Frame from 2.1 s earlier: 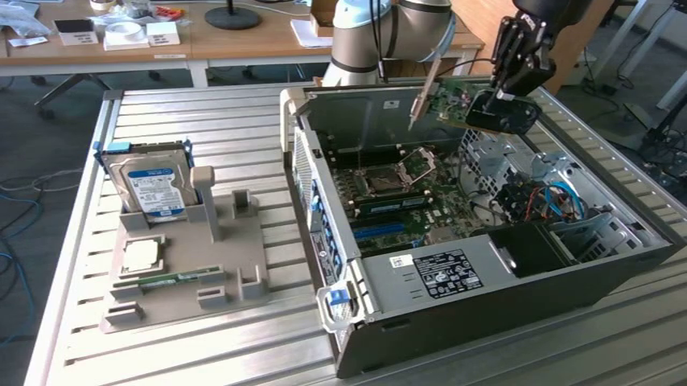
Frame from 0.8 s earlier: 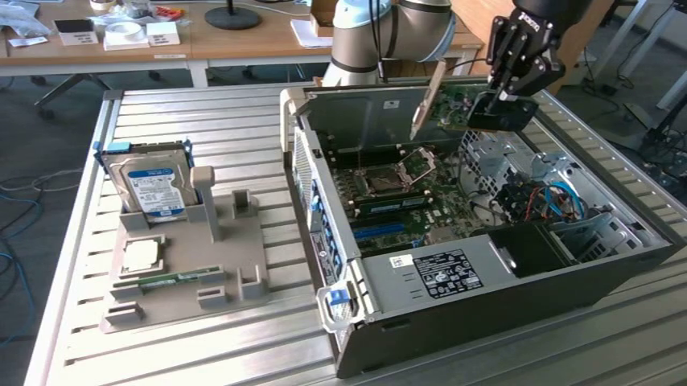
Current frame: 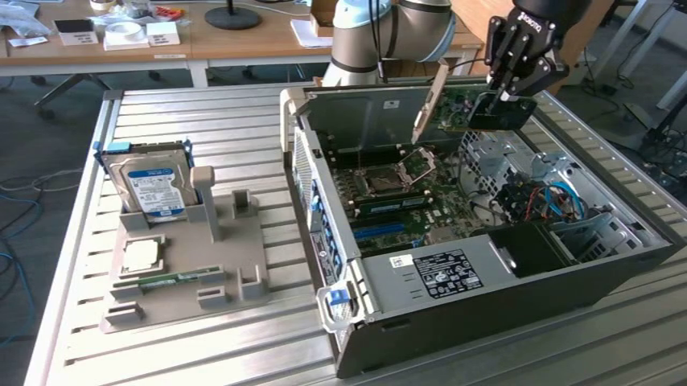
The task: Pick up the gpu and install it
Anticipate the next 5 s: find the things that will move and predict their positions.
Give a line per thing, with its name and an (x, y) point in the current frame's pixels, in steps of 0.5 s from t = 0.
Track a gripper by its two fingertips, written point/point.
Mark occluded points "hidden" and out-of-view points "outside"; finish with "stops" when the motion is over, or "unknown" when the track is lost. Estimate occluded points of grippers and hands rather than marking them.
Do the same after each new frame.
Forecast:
green graphics card with black fan: (472, 108) (470, 110) (467, 112) (465, 114) (463, 116) stops
black two-finger gripper: (489, 112)/(487, 105) (487, 113)/(485, 107) (485, 115)/(483, 109) (482, 117)/(480, 111) stops

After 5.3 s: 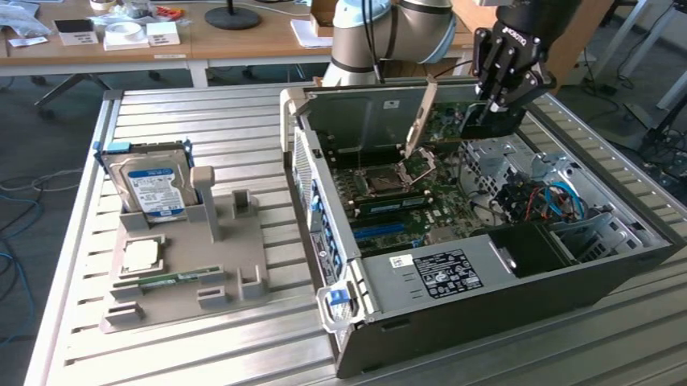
green graphics card with black fan: (464, 120) (461, 122) (458, 123) (456, 124) (453, 126) (452, 127) (452, 127) (450, 129) (448, 131) (446, 134) (444, 138)
black two-finger gripper: (480, 122)/(478, 116) (477, 124)/(475, 117) (474, 125)/(472, 119) (472, 127)/(470, 120) (469, 128)/(467, 122) (468, 129)/(466, 122) (468, 129)/(466, 122) (466, 131)/(464, 125) (464, 133)/(462, 127) (463, 136)/(461, 129) (460, 140)/(458, 133)

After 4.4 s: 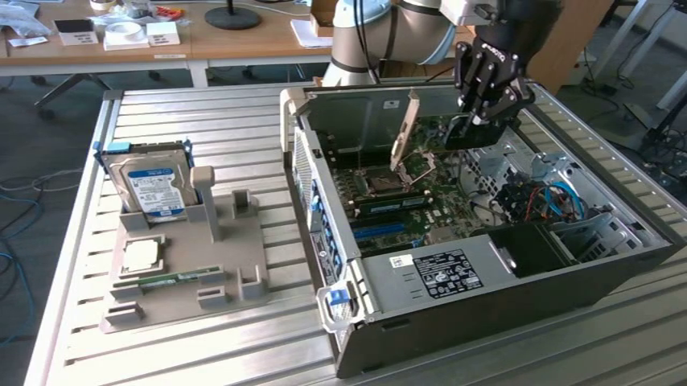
green graphics card with black fan: (447, 133) (445, 137) (443, 141) (441, 143) (440, 144) (438, 147) (437, 149) (435, 151) (434, 153) stops
black two-finger gripper: (464, 135)/(462, 129) (461, 139)/(459, 133) (459, 143)/(457, 137) (457, 145)/(455, 138) (456, 147)/(454, 140) (454, 149)/(452, 142) (452, 151)/(450, 144) (450, 153)/(448, 146) (448, 155)/(446, 149) stops

